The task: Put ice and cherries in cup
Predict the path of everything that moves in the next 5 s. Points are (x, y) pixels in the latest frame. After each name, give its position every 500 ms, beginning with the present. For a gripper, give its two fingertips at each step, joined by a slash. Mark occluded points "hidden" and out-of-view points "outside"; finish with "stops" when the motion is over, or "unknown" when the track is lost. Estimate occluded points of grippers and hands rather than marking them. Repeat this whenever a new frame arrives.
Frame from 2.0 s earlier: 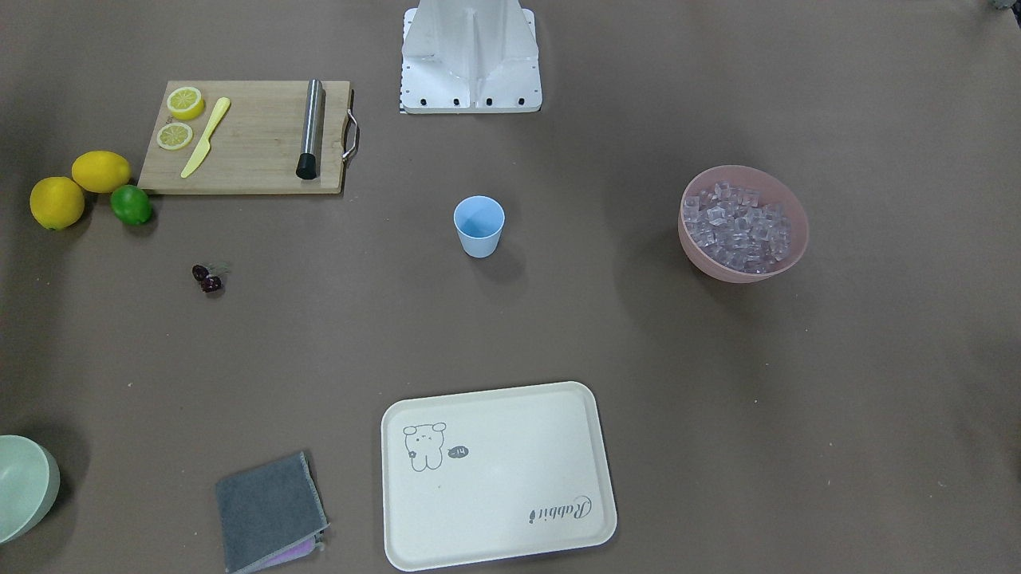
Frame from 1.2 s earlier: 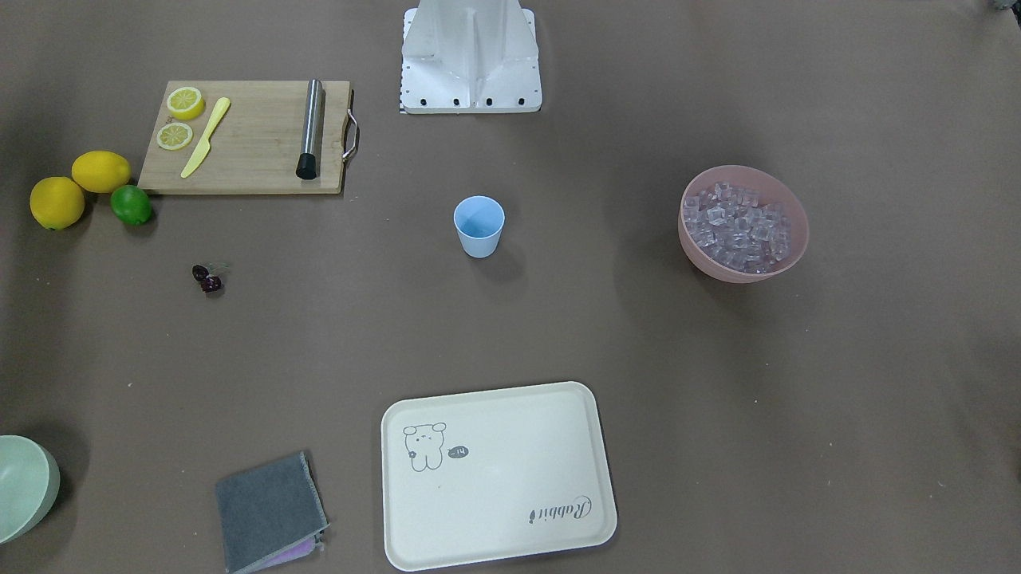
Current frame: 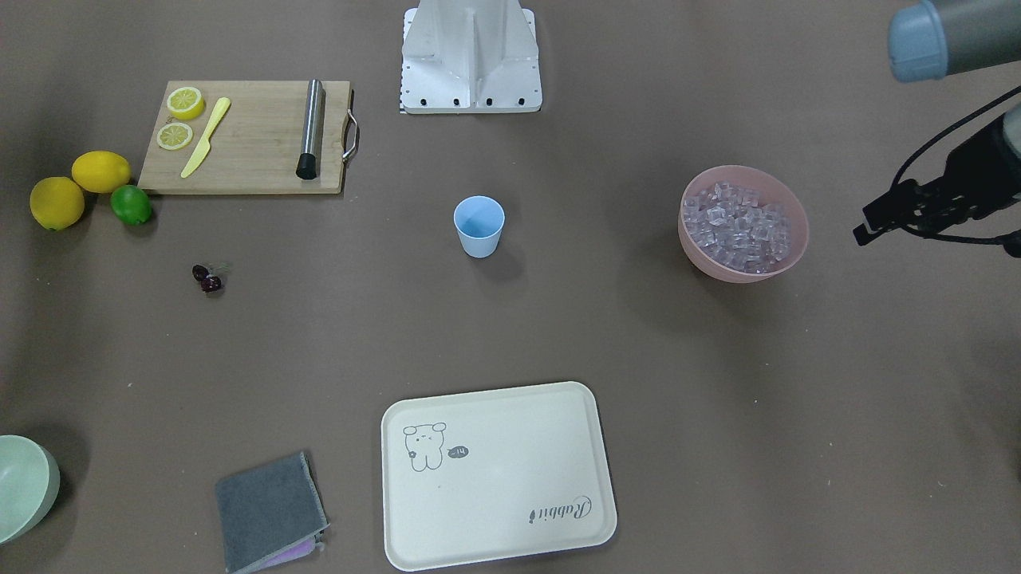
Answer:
robot's left gripper: (920, 233)/(861, 239) (859, 261)/(805, 272) (825, 260)/(777, 278) (778, 223)/(731, 242) (768, 199)/(723, 218) (760, 200)/(717, 217) (751, 203)/(710, 220) (737, 206)/(697, 223) (731, 205)/(693, 221) (716, 205)/(696, 213) (717, 207)/(704, 212)

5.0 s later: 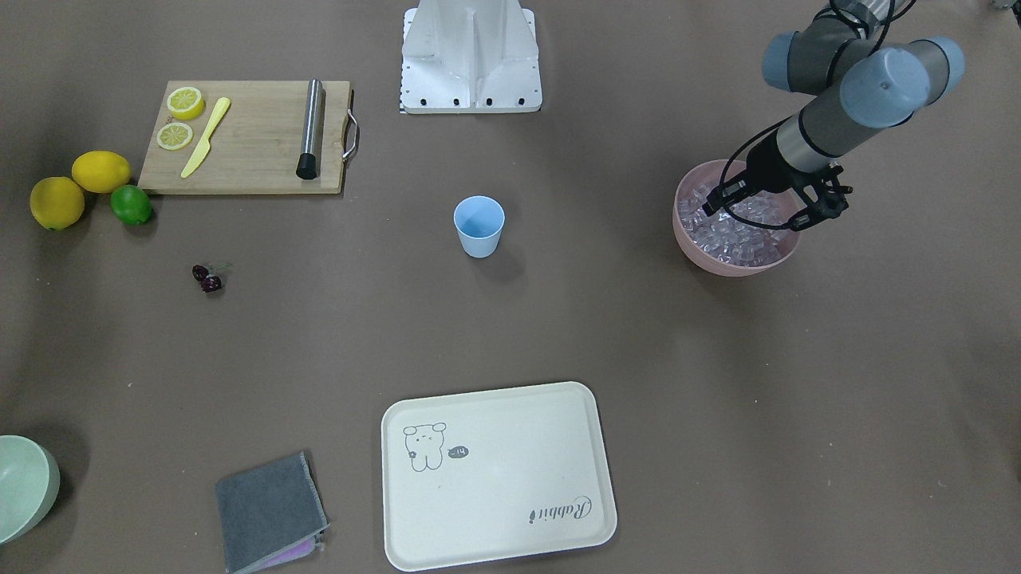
clear ice cube: (716, 217) (701, 238) (686, 258) (609, 269) (559, 247) (519, 220) (479, 193) hidden hidden hidden hidden
robot's left gripper: (718, 207)/(705, 212) (729, 210)/(717, 216) (697, 243)/(684, 251) (605, 257)/(591, 266) (528, 241)/(511, 243) (497, 209)/(479, 207) (483, 189)/(465, 189) (485, 188)/(462, 187) (509, 193)/(463, 191) (596, 222)/(544, 222) (731, 240)/(667, 237)

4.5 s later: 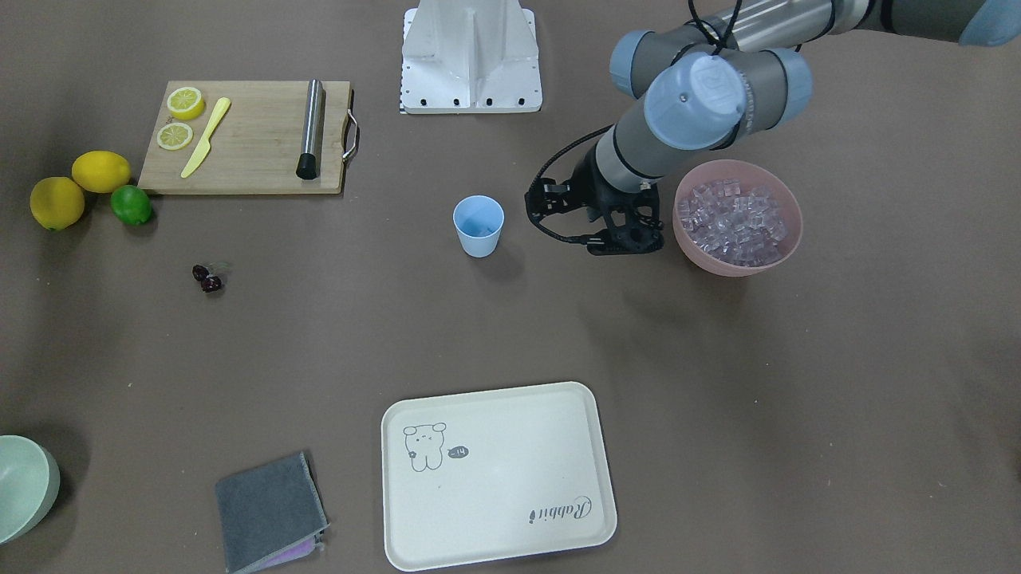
robot's left gripper: (588, 218)/(537, 219) (720, 239)/(656, 237) (828, 236)/(764, 228) (793, 220)/(732, 207) (767, 194)/(711, 178) (777, 192)/(722, 177) (773, 198)/(720, 183) (769, 203)/(717, 188) (770, 205)/(719, 189) (773, 209)/(723, 192) (768, 208)/(728, 195)

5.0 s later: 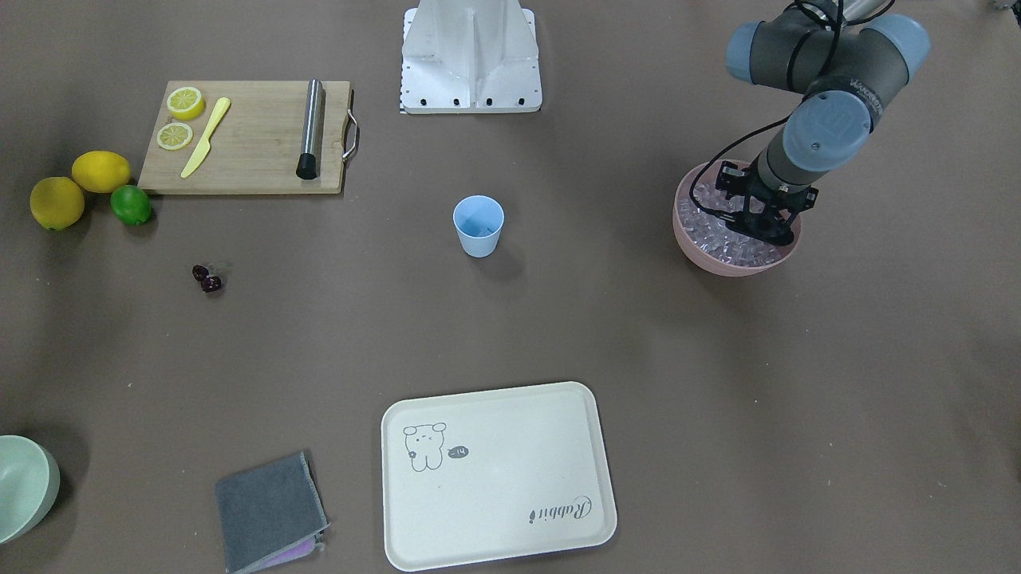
robot's left gripper: (767, 208)/(729, 196) (753, 204)/(746, 202) (758, 201)/(757, 201) (756, 202)/(747, 199) (776, 222)/(725, 206) (773, 228)/(723, 213) (765, 225)/(722, 212) (753, 221)/(725, 212) (739, 212)/(738, 212) (743, 209)/(735, 207) (742, 231)/(702, 219)

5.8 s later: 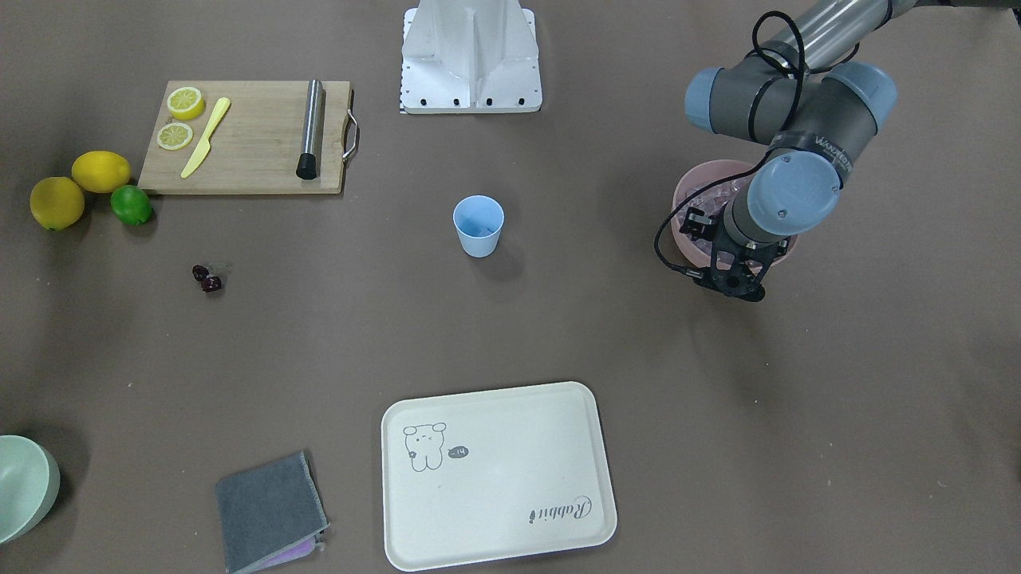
robot's left gripper: (742, 251)/(695, 236) (729, 245)/(706, 238) (719, 238)/(718, 237) (728, 227)/(727, 227) (752, 220)/(710, 210) (758, 185)/(704, 192) (751, 185)/(703, 200) (740, 198)/(696, 216) (731, 190)/(689, 212) (723, 185)/(682, 205) (723, 186)/(682, 204)

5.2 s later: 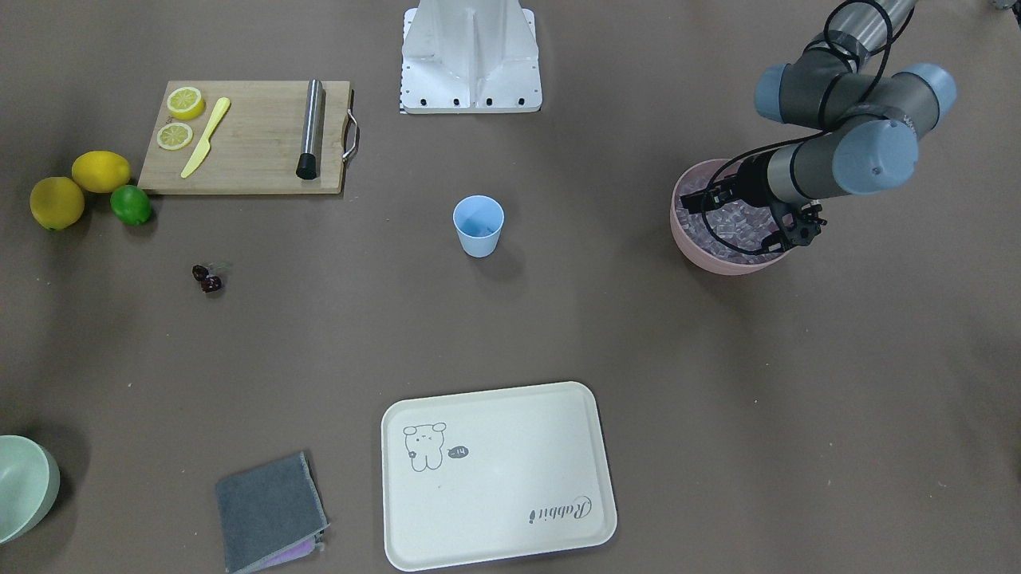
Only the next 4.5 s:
clear ice cube: (686, 204) (686, 204) (686, 204) (686, 203) (685, 201) (684, 200) (684, 198) (680, 197) (637, 212) (594, 227)
robot's left gripper: (723, 184)/(683, 203) (721, 182)/(681, 202) (717, 184)/(679, 206) (714, 193)/(678, 214) (705, 197)/(678, 216) (690, 202)/(680, 209) (686, 195)/(676, 201) (691, 202)/(681, 208) (676, 208)/(666, 214) (609, 232)/(598, 240)

